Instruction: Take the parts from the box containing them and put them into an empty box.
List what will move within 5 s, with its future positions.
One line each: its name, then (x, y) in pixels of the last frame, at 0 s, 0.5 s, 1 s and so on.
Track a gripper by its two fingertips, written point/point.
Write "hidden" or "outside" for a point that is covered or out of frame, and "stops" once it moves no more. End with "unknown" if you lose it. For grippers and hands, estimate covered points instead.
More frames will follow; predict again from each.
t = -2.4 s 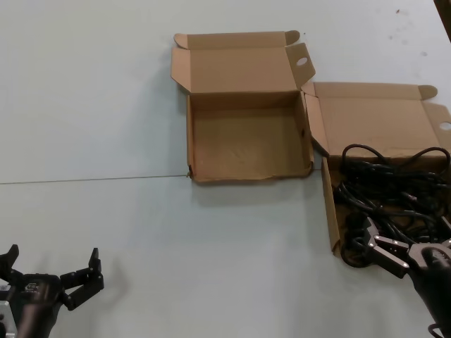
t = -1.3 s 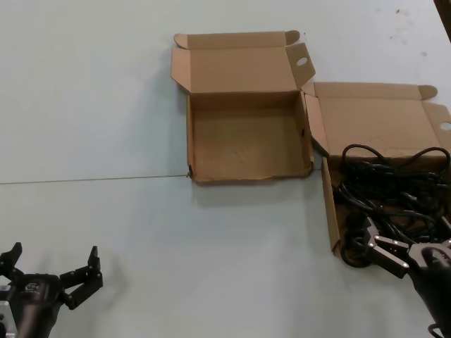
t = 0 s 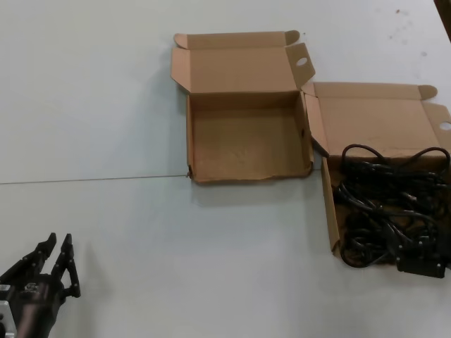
coiled black power cable: (386, 214) (386, 214) (386, 214) (386, 214) (386, 214) (386, 214) (386, 213) (386, 213) (383, 197) (359, 148) (310, 100)
right gripper: (385, 227)/(443, 192) (390, 232)/(424, 176) (388, 232)/(399, 165) (379, 228)/(379, 168) (375, 234)/(377, 178) (375, 230)/(379, 192) (380, 219)/(382, 204) (384, 216)/(386, 206) (380, 201)/(382, 191) (355, 143)/(357, 134) (297, 94)/(298, 85)

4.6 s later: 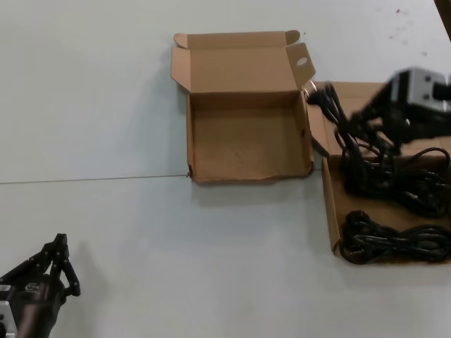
coiled black power cable: (354, 137) (301, 100) (278, 108) (280, 121) (276, 125) (272, 128) stops
left gripper: (59, 234)/(64, 234) (59, 234)/(64, 234) (59, 234)/(65, 234) (60, 234)/(65, 234) (60, 234)/(65, 234) (60, 234)/(65, 234) (60, 234)/(65, 234) (58, 234)/(67, 234) (53, 234)/(71, 235) (39, 235)/(83, 238) (23, 240)/(92, 243)
right gripper: (349, 130)/(351, 120) (289, 94)/(289, 84) (268, 99)/(270, 90) (273, 112)/(276, 100) (268, 116)/(272, 98) (259, 118)/(267, 91) (237, 111)/(260, 64) (236, 114)/(269, 60) (234, 120)/(276, 60) (234, 131)/(281, 79) (246, 147)/(301, 107)

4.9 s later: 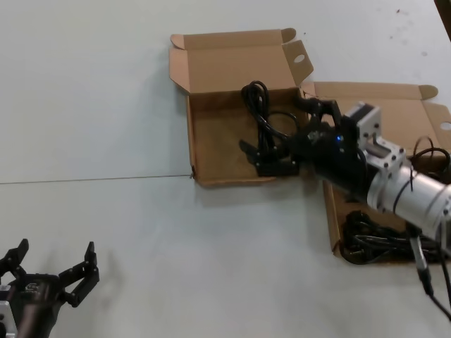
left gripper: (25, 239)/(92, 242) (18, 243)/(94, 246) (15, 246)/(96, 249) stops
right gripper: (240, 143)/(294, 101) (268, 162)/(328, 132) (295, 179)/(360, 159) (320, 193)/(388, 180) (345, 206)/(416, 201) (360, 215)/(433, 214) stops

